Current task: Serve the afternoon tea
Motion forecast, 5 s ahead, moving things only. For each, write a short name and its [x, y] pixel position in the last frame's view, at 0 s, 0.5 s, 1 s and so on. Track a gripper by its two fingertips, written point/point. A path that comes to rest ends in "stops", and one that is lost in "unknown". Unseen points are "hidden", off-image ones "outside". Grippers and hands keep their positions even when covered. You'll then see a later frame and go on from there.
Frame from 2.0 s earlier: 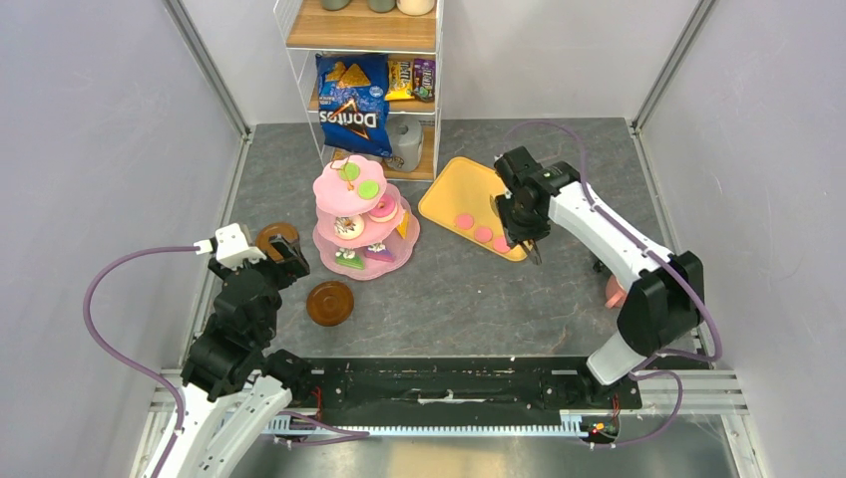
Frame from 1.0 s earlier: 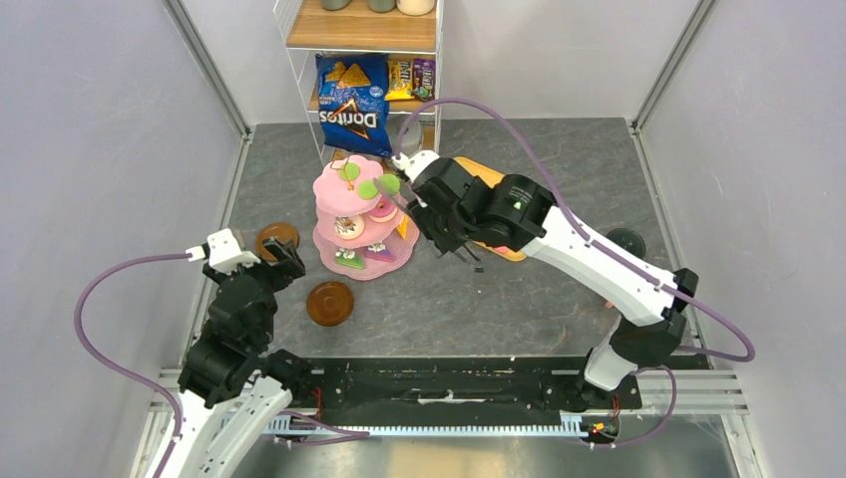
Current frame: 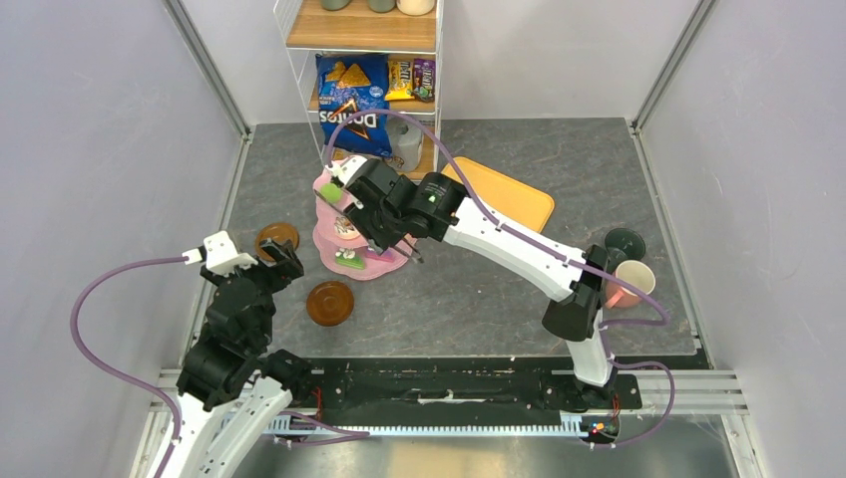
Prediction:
metal tongs: [370, 223] [373, 222] [397, 215] [462, 205] [503, 201] [508, 200] [504, 205] [504, 209] stops
robot's left gripper: [251, 256]/[287, 240] [251, 256]/[288, 240] [251, 256]/[287, 240] [251, 256]/[288, 240] [252, 256]/[288, 240] [252, 256]/[288, 240] [252, 255]/[288, 240] [252, 255]/[288, 240] [253, 255]/[289, 240] [254, 255]/[290, 240] [269, 268]/[299, 251]
robot's right gripper: [373, 240]/[387, 227] [374, 239]/[390, 225] [374, 246]/[389, 231] [427, 239]/[443, 223] [502, 221]/[522, 215] [499, 208]/[515, 204] [499, 227]/[515, 220] [503, 227]/[521, 221] [501, 229]/[524, 221] [502, 200]/[528, 197] [498, 217]/[524, 218]

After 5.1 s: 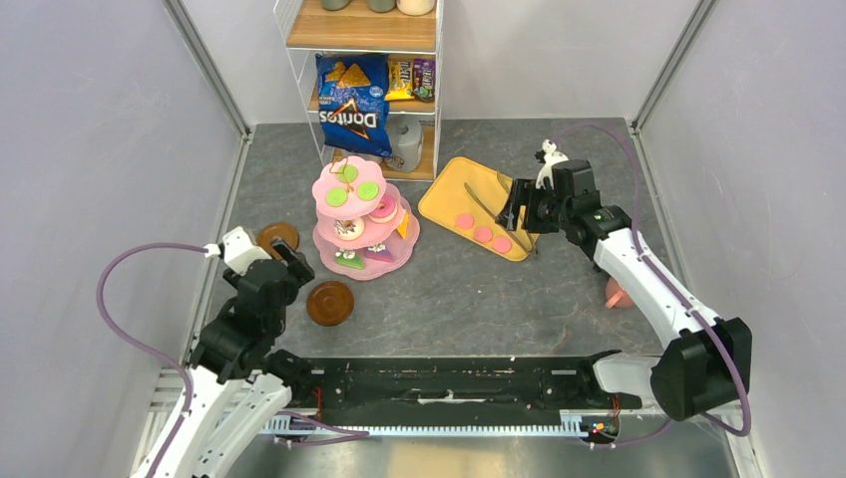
brown wooden coaster: [329, 304] [329, 304] [332, 303] [359, 301] [395, 302] [395, 302] [395, 302] [410, 293] [429, 278] [437, 274] [441, 267]
robot's left gripper: [271, 273]/[300, 255] [292, 317]/[315, 294] [307, 318]/[320, 304] [342, 316]/[349, 310] [381, 315]/[392, 307] [331, 284]/[356, 265] [271, 269]/[307, 252] [257, 271]/[295, 255] stops
robot's right gripper: [497, 220]/[523, 220] [493, 232]/[516, 232] [488, 234]/[512, 231] [485, 237]/[509, 233] [453, 273]/[474, 265] [416, 301]/[437, 288] [406, 303]/[425, 293] [436, 277]/[447, 274] [450, 272]/[461, 269] [456, 267]/[462, 266] [459, 254]/[462, 254]

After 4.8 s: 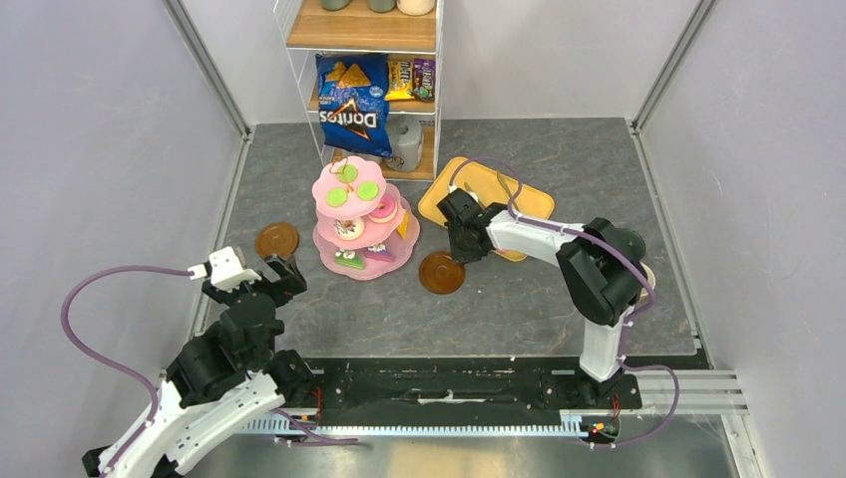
dark green mug: [623, 248] [623, 248] [623, 248] [623, 248] [623, 248] [621, 248] [617, 248] [611, 246] [573, 223] [497, 225] [454, 240]
robot's right gripper: [460, 261]/[464, 260] [460, 249]/[462, 249] [465, 251]/[468, 250] [467, 240]/[483, 238] [557, 222]/[584, 229] [591, 257]/[610, 270] [591, 256]/[604, 266] [598, 258]/[602, 261] [576, 241]/[581, 243] [497, 248]/[502, 246] [469, 266]/[473, 263]

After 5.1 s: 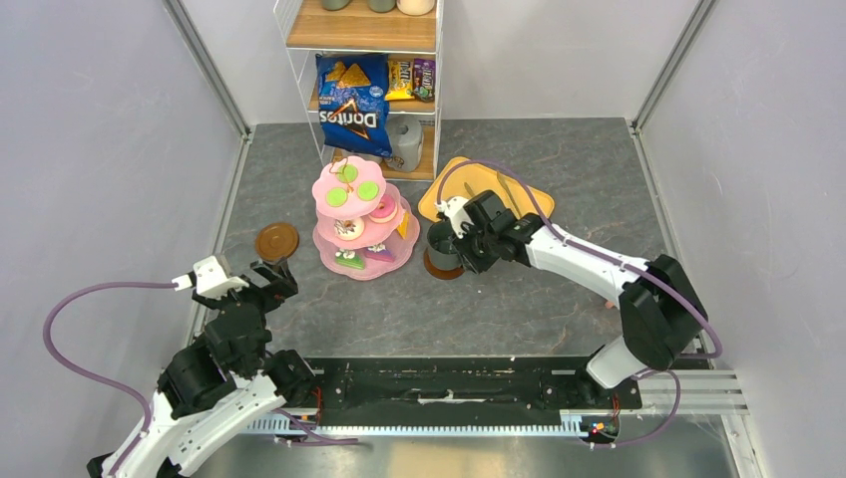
brown wooden coaster: [278, 242] [278, 242] [278, 242] [278, 242] [278, 242] [278, 242] [278, 242] [278, 242] [278, 242] [310, 263] [349, 289]
robot's left gripper: [245, 275]/[282, 258] [245, 275]/[282, 258] [245, 275]/[282, 257] [246, 274]/[282, 257] [254, 272]/[292, 256] [279, 270]/[317, 255] [260, 275]/[284, 248] [257, 261]/[278, 239] [261, 257]/[271, 247] [291, 296]/[300, 286] [336, 314]/[346, 307]
robot's right gripper: [466, 266]/[470, 262] [468, 268]/[471, 265] [466, 268]/[469, 265] [464, 272]/[473, 262] [480, 237]/[510, 218] [567, 223]/[615, 220] [605, 243]/[653, 247] stops

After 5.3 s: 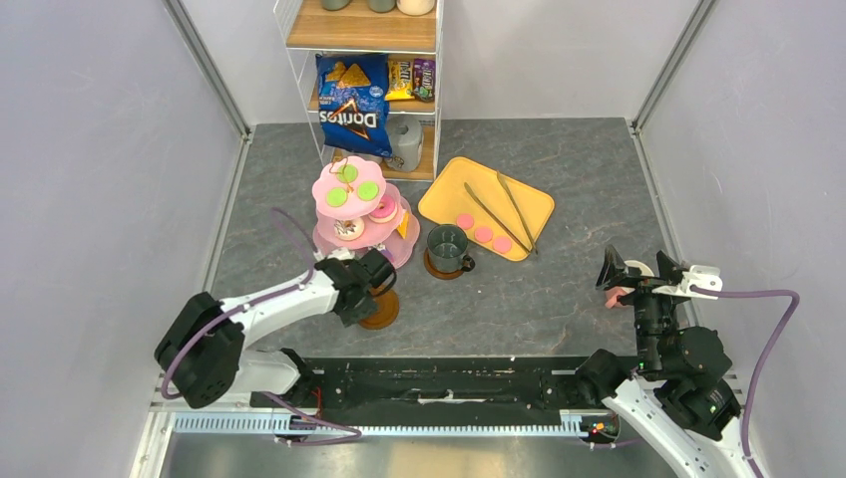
brown wooden coaster: [377, 308] [382, 308] [382, 308] [386, 306] [403, 303] [408, 301] stops
pink mug: [629, 284] [629, 284] [629, 284] [629, 284] [629, 284] [629, 284] [629, 284] hidden [629, 284] [628, 282] [617, 267]
robot's left gripper: [354, 319]/[365, 314] [383, 307]/[394, 303] [355, 307]/[377, 296] [360, 312]/[375, 305] [380, 308]/[390, 304] [385, 306]/[396, 301] [365, 284]/[394, 270] [290, 263]/[328, 246] [266, 273]/[304, 257] stops
robot's right gripper: [607, 243]/[653, 247] [607, 243]/[653, 247] [607, 243]/[653, 247] [606, 243]/[653, 247] [606, 243]/[653, 247] [605, 243]/[652, 247] [582, 236]/[629, 237] [537, 244]/[579, 247] [597, 247]/[627, 264] [612, 257]/[626, 269] [613, 274]/[613, 274]

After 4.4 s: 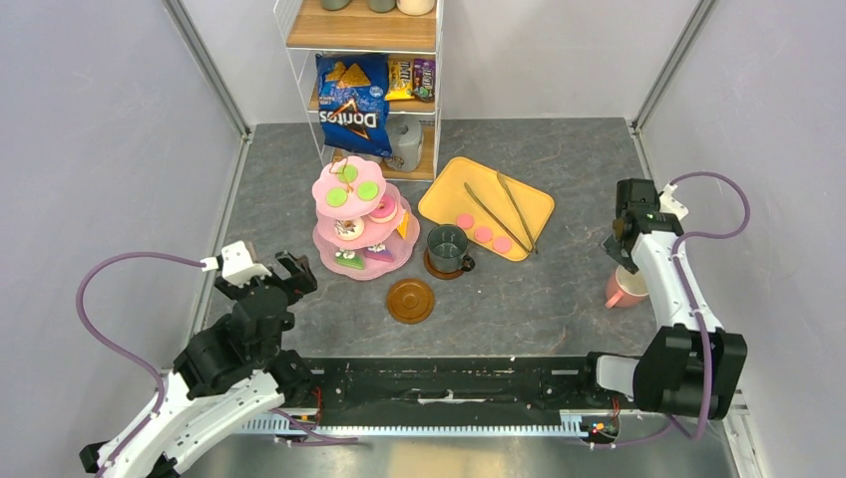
pink mug: [629, 284] [618, 269] [607, 254] hidden [451, 273] [419, 287] [412, 290] stops
robot's right gripper: [614, 255]/[628, 267] [614, 274]/[614, 274] [591, 247]/[591, 247] [510, 231]/[510, 231] [436, 275]/[437, 275] [409, 297]/[409, 296] [401, 303]/[401, 303] [400, 307]/[402, 302] [398, 312]/[405, 294] [403, 268]/[429, 238] [568, 201]/[608, 214]

